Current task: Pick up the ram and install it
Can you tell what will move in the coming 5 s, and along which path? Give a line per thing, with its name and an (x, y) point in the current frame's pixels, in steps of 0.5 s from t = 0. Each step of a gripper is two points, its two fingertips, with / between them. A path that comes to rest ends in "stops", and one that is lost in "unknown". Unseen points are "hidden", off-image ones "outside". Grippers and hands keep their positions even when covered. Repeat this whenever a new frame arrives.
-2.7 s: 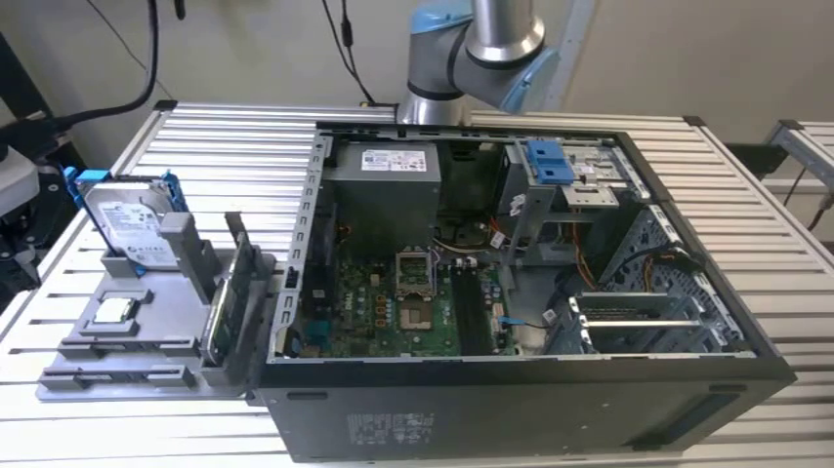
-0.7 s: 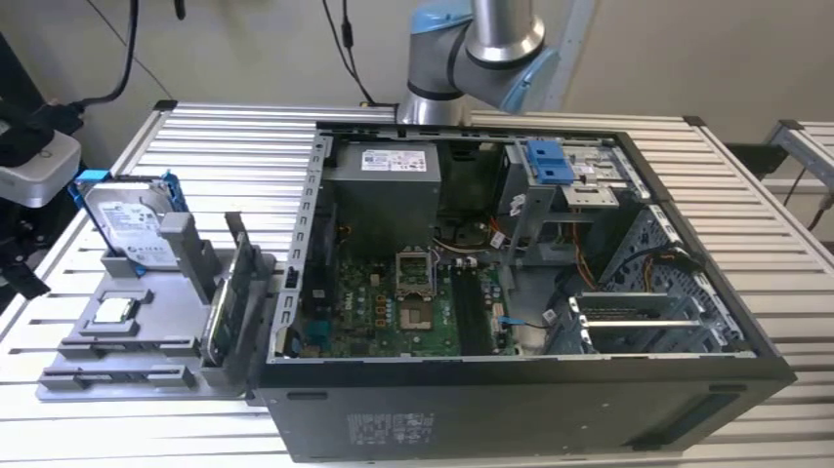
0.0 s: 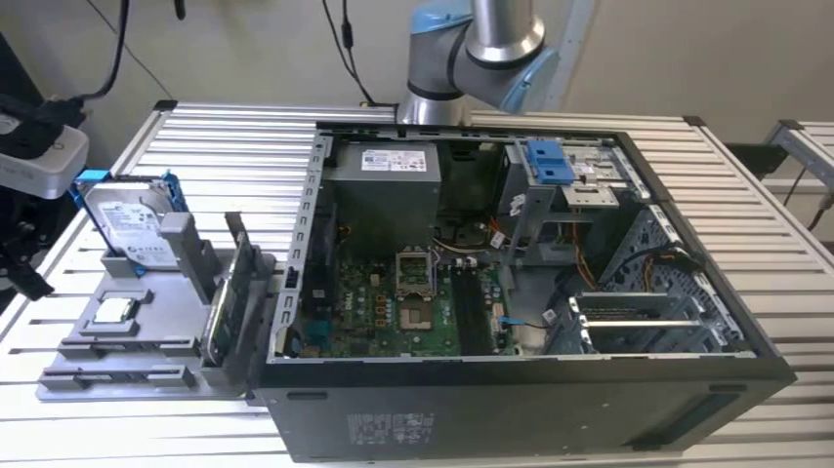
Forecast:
gripper: (43, 294)/(42, 295) (43, 295)/(42, 296) (43, 296)/(42, 297) (43, 297)/(42, 298) (45, 298)/(45, 299) (47, 299)/(46, 300) (48, 299)/(47, 300) (48, 299)/(47, 301) (54, 290)/(41, 310) stops

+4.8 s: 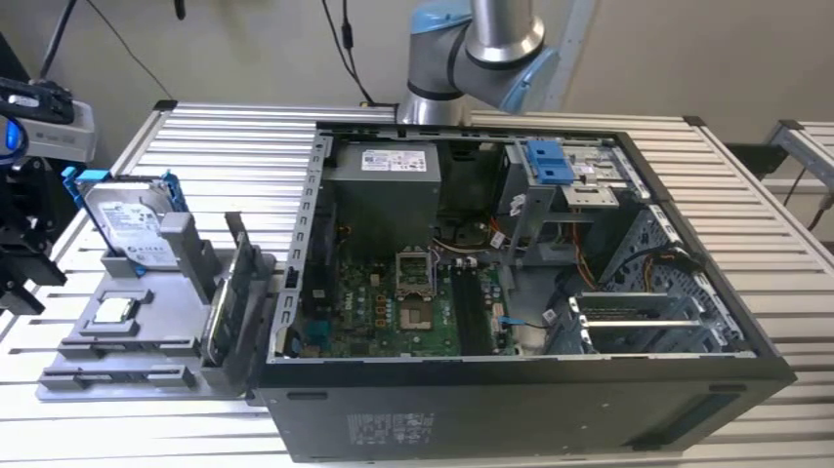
gripper: (56, 286)/(38, 314) (57, 287)/(39, 315) (62, 293)/(45, 320) (67, 297)/(50, 324) (70, 298)/(55, 325) (72, 300)/(57, 326) (76, 303)/(62, 330) (80, 307)/(67, 334) (83, 312)/(71, 338) (88, 317)/(76, 343) (92, 322)/(80, 347)

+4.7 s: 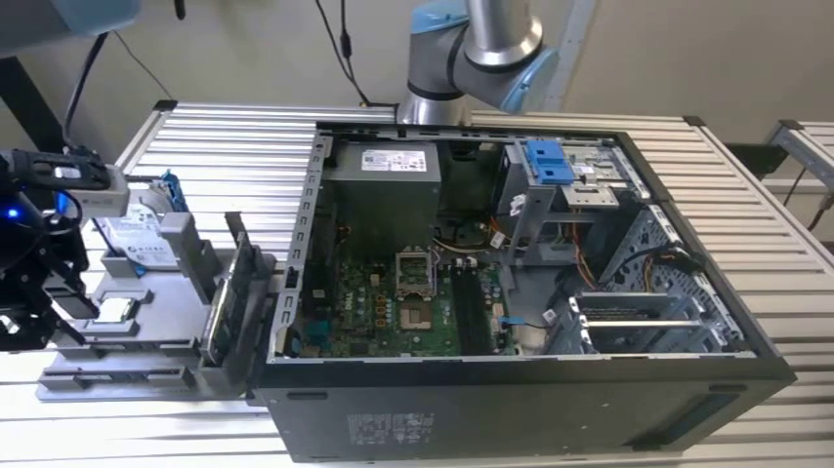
gripper: (89, 319)/(78, 345) (93, 323)/(82, 349) (92, 326)/(81, 351) (93, 330)/(82, 356) (96, 336)/(84, 362) (99, 341)/(88, 367) (102, 346)/(92, 371) (106, 350)/(95, 375) (107, 353)/(97, 378) (108, 357)/(99, 382) (110, 360)/(101, 385)

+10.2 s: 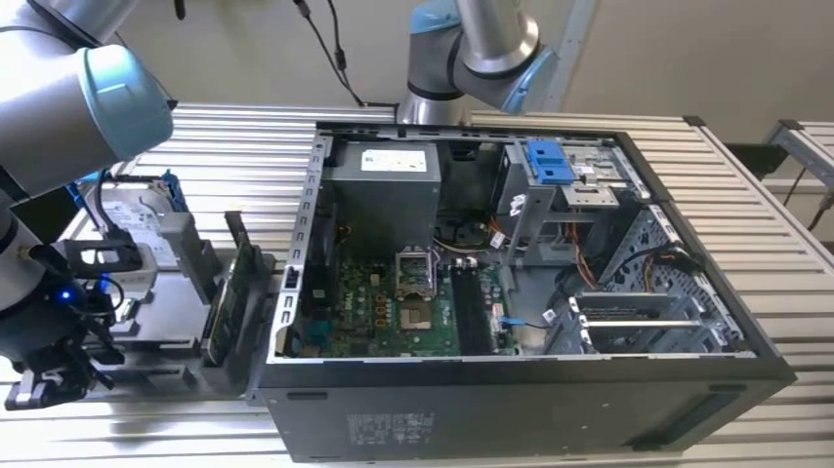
gripper: (116, 366)/(107, 390) (113, 373)/(110, 383) (112, 376)/(111, 380) (112, 376)/(111, 380) (112, 376)/(111, 380) (112, 376)/(111, 379) (110, 374)/(109, 378) (108, 372)/(107, 376) (107, 370)/(106, 374) stops

